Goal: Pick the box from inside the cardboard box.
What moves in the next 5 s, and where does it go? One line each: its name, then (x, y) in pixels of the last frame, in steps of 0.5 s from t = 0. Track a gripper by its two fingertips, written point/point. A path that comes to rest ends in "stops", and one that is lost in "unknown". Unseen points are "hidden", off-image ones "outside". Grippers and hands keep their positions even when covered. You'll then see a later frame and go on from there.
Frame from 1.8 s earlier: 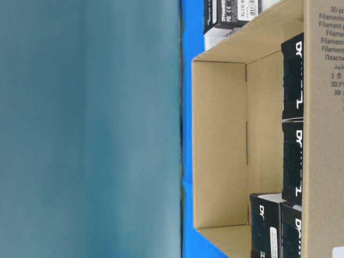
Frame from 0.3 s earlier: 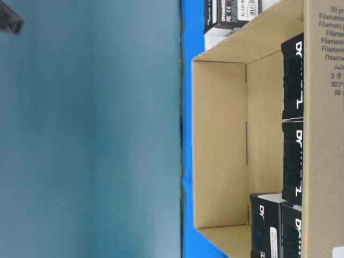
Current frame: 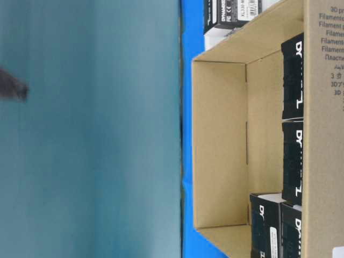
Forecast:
black and white Dynamixel box: (281, 228) (281, 228) (281, 228) (281, 228) (281, 228) (281, 228) (281, 228) (281, 228) (276, 226) (265, 221) (255, 216)
black robot gripper: (27, 92)/(26, 90) (84, 165)/(83, 163) (149, 200)/(148, 198) (201, 222)/(199, 220) (219, 234)/(216, 224) (231, 249)/(225, 227) (259, 252)/(248, 228) (274, 241)/(264, 224) (267, 234)/(258, 220) (252, 227)/(244, 213) (225, 224)/(219, 210)

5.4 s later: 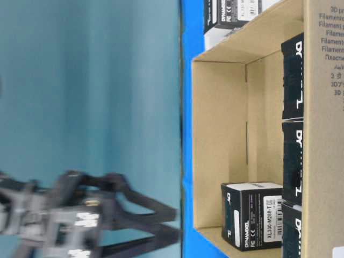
black and white Dynamixel box: (254, 216) (254, 216) (254, 216) (254, 216) (254, 216) (254, 216) (254, 216) (254, 216) (233, 211) (158, 149) (70, 73)
black robot gripper: (180, 235)/(176, 214) (14, 240)/(36, 215) (12, 195)/(31, 176) (88, 212)/(93, 196) (152, 220)/(149, 206) (209, 220)/(201, 209) (265, 220)/(252, 211) (277, 221)/(264, 211) (250, 215)/(241, 206) (169, 150)/(162, 145) (77, 69)/(72, 70)

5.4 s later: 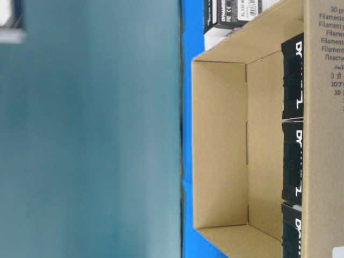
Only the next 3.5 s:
black and white Dynamixel box: (0, 12) hidden (225, 0) (247, 0) (256, 0) stops
black robot gripper: (3, 5)/(0, 11) outside (236, 0)/(228, 0) (250, 0)/(240, 0) (255, 0)/(245, 0) (240, 0)/(233, 12) (175, 1)/(165, 19) (142, 0)/(136, 11)

